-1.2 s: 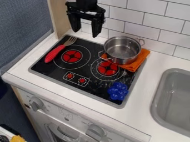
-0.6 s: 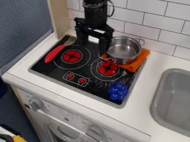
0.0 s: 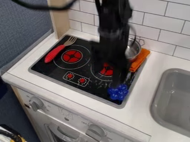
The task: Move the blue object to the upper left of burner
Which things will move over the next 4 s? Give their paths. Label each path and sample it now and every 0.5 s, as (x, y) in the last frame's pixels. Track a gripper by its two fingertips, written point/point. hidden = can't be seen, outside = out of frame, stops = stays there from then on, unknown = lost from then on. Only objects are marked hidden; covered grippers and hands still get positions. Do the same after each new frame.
blue toy grapes: (118, 91) (118, 89) (118, 79) (118, 69) (112, 59) (95, 48) (86, 43) (88, 46) (88, 47)
black robot gripper: (96, 74)/(115, 87) (102, 86)/(120, 101) (107, 76)/(123, 88) (111, 66)/(126, 76) (107, 56)/(120, 63) (90, 46)/(102, 50) (80, 41)/(92, 44) (81, 40)/(94, 44) (80, 32)/(97, 36)

